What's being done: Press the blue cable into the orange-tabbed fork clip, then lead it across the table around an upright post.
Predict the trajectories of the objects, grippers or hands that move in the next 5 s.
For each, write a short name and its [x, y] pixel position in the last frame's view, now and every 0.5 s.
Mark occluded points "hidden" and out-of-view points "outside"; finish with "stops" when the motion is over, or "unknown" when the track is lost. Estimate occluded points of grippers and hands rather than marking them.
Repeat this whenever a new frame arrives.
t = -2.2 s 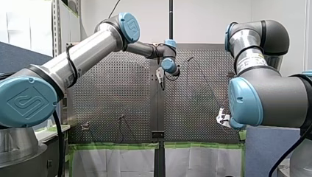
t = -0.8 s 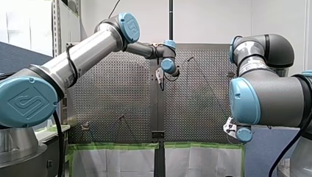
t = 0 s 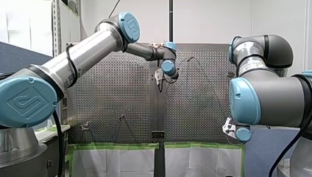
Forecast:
robot's left gripper: [176, 75] [177, 77] [172, 71] [175, 74] [175, 67] [181, 47] [185, 47] [184, 55] [186, 50] [186, 50] [183, 51]

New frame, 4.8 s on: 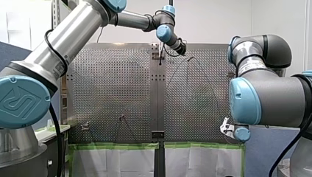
robot's left gripper: [185, 51] [181, 51] [180, 52] [180, 52] [179, 52] [176, 52] [168, 45] [163, 36] [160, 27] [157, 22] [153, 31]

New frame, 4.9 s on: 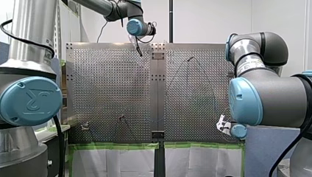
robot's left gripper: [153, 29] [152, 43] [151, 50] [148, 59] [144, 73] [139, 83] [136, 90] [131, 96] [129, 95] stops
robot's right gripper: [231, 130] [230, 129] [230, 129] [229, 129] [229, 129] [229, 129] [228, 128] [228, 127] stops

